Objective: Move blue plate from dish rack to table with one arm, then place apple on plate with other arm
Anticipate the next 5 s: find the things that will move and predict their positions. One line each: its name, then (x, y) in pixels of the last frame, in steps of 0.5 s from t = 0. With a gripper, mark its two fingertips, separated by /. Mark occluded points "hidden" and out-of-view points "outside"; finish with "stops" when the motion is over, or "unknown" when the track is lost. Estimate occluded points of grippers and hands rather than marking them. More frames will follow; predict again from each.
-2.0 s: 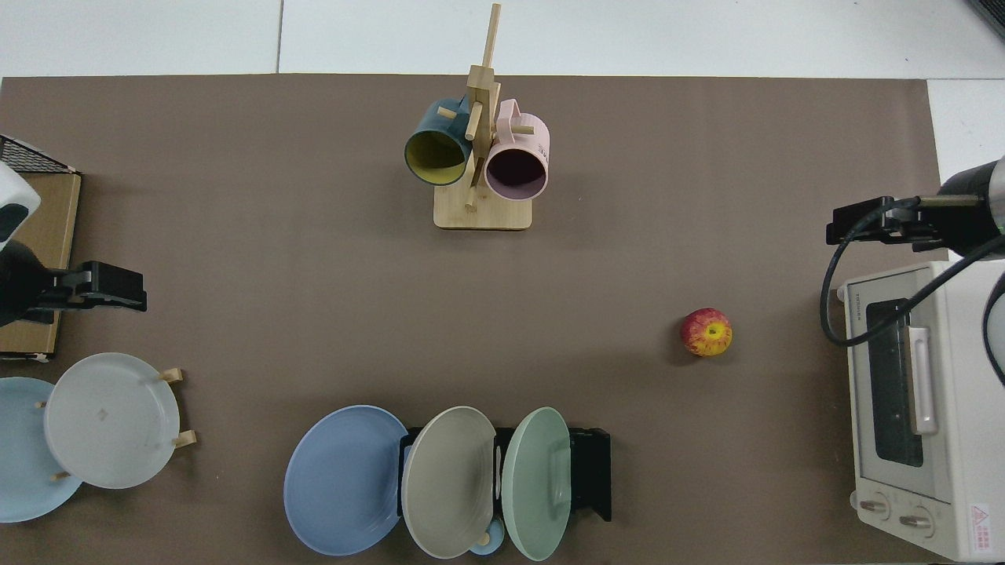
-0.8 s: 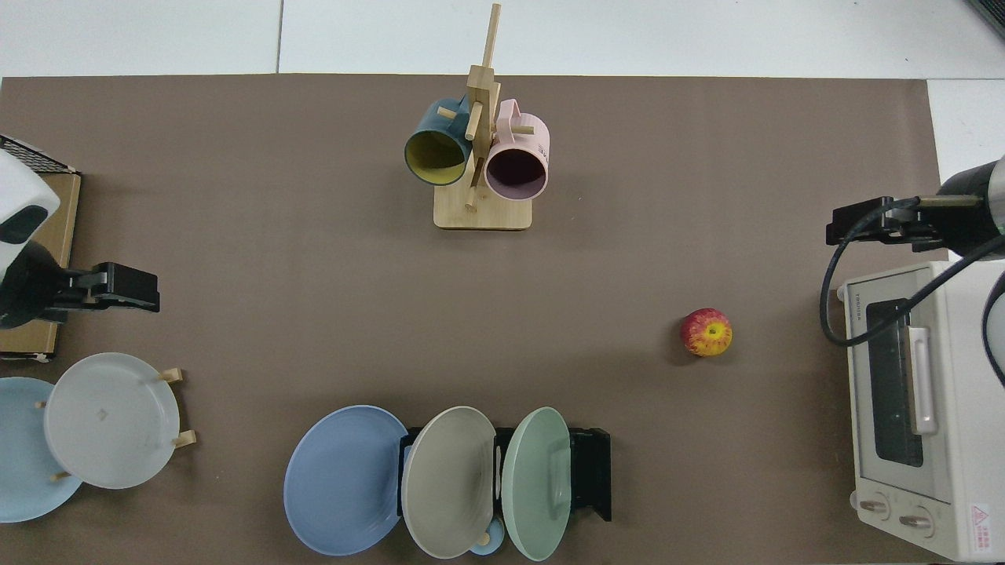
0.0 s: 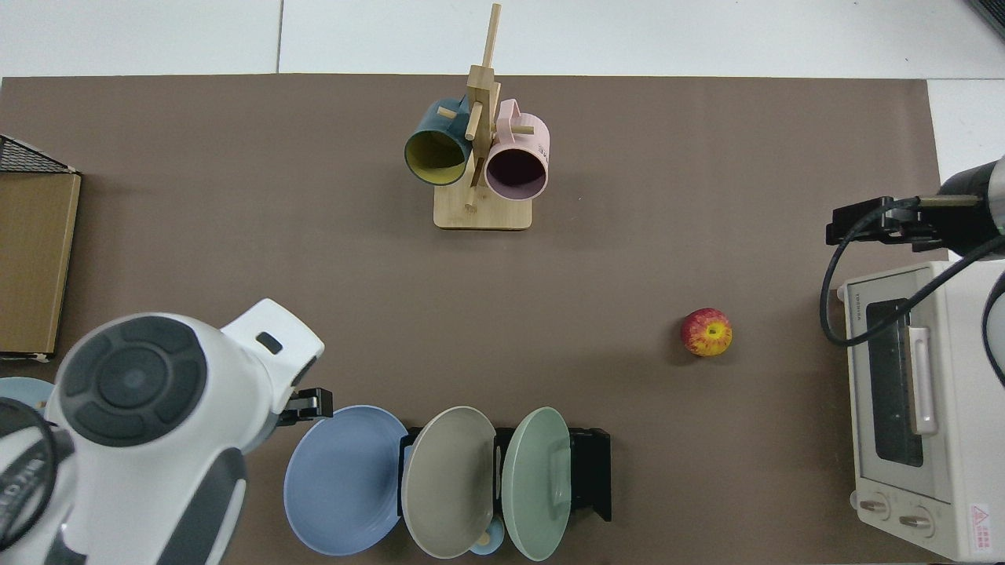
blue plate: (346, 480) (346, 480) (346, 480) (348, 479) (345, 476) (335, 464) (302, 368) (333, 271) (429, 268) (485, 292) (480, 305)
red-yellow apple: (707, 333) (707, 333) (707, 333) (707, 333) (707, 333) (707, 333) (707, 333) (707, 333) (708, 325) (730, 305) (756, 299)
robot's left gripper: (303, 408)/(220, 417) (333, 475)/(257, 484) (334, 487)/(263, 496) (313, 491)/(293, 493) (296, 486)/(290, 486) (284, 475)/(280, 475) (224, 383)/(220, 384) (259, 306)/(255, 308) (381, 297)/(378, 299) (436, 326)/(434, 327) (442, 329)/(414, 345)
robot's right gripper: (915, 243)/(834, 236) (909, 244)/(828, 238) (815, 264)/(743, 263) (758, 286)/(696, 286) (744, 307)/(685, 308) (741, 321)/(685, 322) (736, 328)/(681, 329) (728, 331)/(683, 332) (723, 323)/(683, 324) (748, 289)/(703, 290) (778, 288)/(728, 290)

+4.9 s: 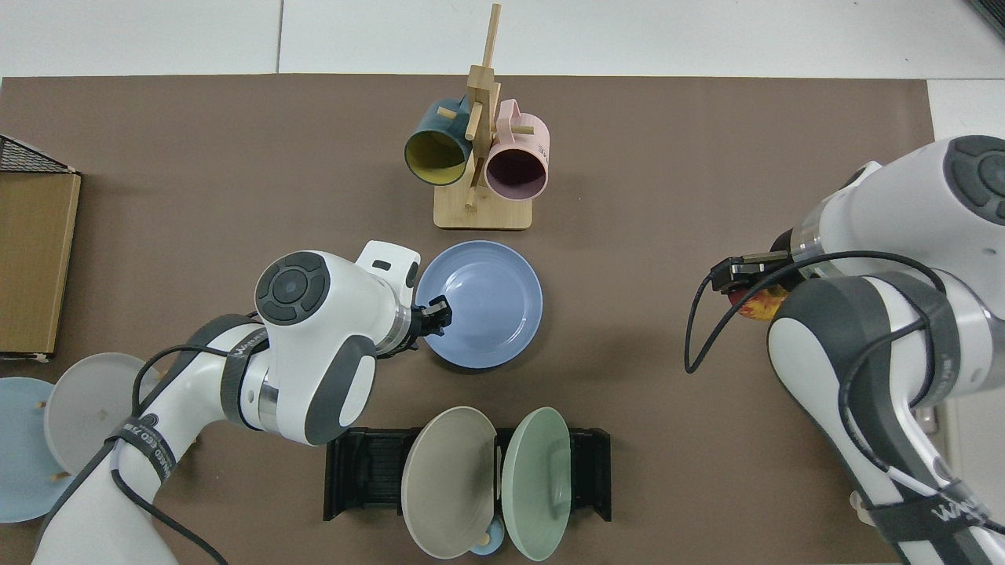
red-yellow apple: (758, 298) (742, 305) (642, 313) (522, 311) (487, 310) stops
robot's left gripper: (440, 332)/(420, 343) (379, 309)/(317, 333) (190, 282)/(110, 303) (169, 276)/(85, 290) (171, 276)/(87, 290) (173, 273)/(89, 286) stops
robot's right gripper: (775, 286)/(725, 288) (769, 292)/(719, 294) (674, 308)/(623, 306) (548, 305)/(501, 299) (503, 310)/(462, 304) (511, 314)/(458, 304) (550, 274)/(490, 264) (698, 215)/(633, 217) (842, 216)/(771, 221) (889, 246)/(813, 250) (908, 241)/(828, 238)

